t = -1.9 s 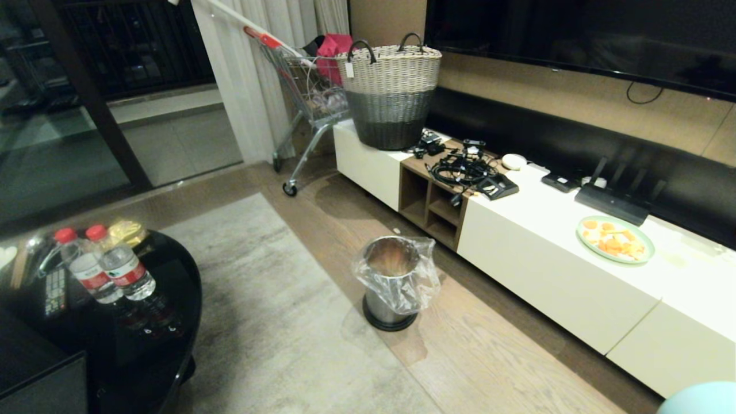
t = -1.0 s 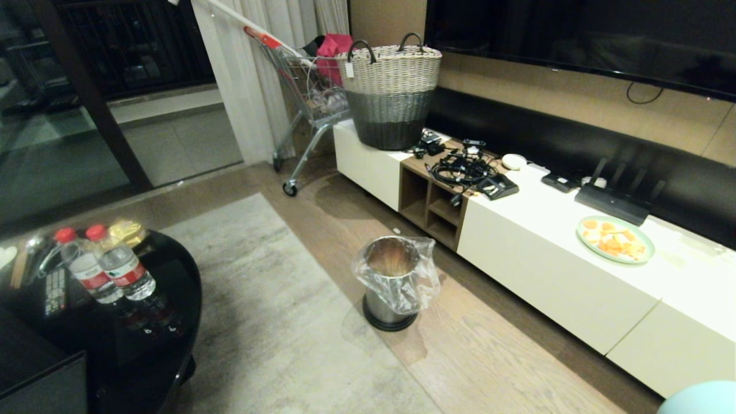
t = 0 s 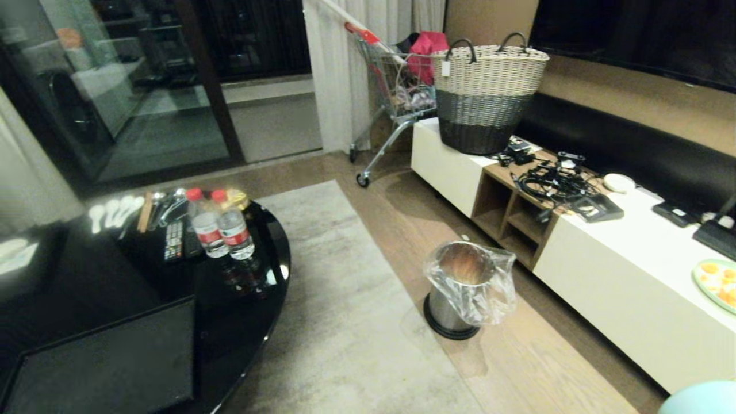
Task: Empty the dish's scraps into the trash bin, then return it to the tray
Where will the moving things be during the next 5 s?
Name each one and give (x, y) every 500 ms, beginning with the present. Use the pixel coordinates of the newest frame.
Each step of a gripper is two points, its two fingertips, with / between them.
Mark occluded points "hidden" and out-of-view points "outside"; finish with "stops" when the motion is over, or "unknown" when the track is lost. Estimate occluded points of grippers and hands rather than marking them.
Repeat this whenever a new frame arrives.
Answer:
light blue bowl: (706, 405) (706, 405) (706, 405) (706, 405) (706, 405) (706, 405) (706, 405) (706, 405) (706, 405) (704, 408) (690, 400)

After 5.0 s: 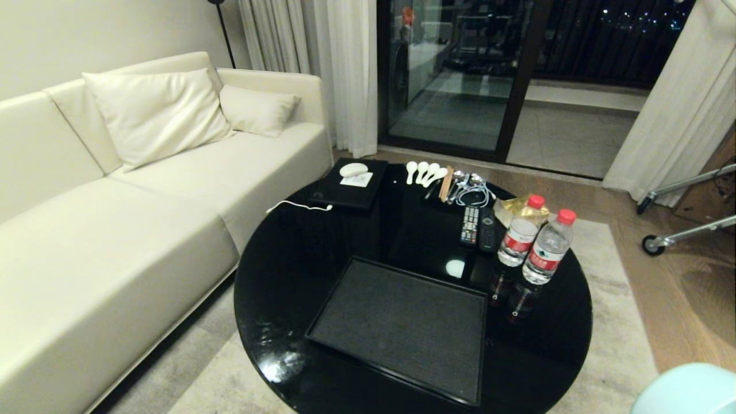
light blue bowl: (690, 400) (617, 373) (521, 323) (456, 327) (407, 324) (389, 317) (395, 317) (401, 317) stops
robot's right gripper: outside (637, 346)/(639, 345) (531, 286)/(532, 285) (484, 319)/(486, 319) (430, 318)/(432, 318) (416, 319)/(418, 319) (425, 315)/(435, 317) (421, 308)/(453, 316) (417, 250)/(460, 258) (469, 150)/(504, 156) (571, 114)/(573, 115)

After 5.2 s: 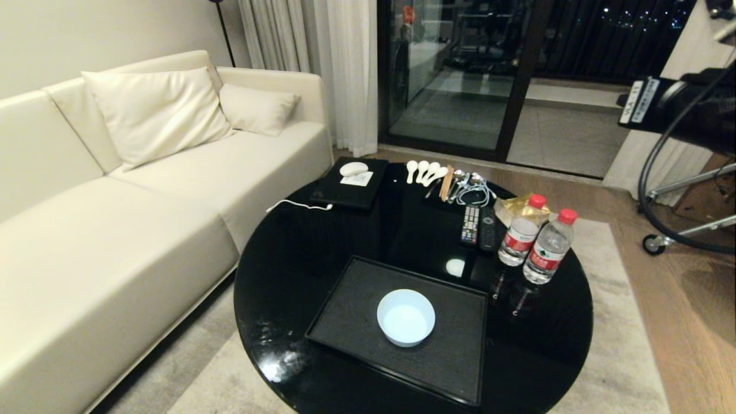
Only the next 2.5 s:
robot's right gripper: (616, 102)/(617, 102) (730, 167)/(732, 167) outside outside outside outside

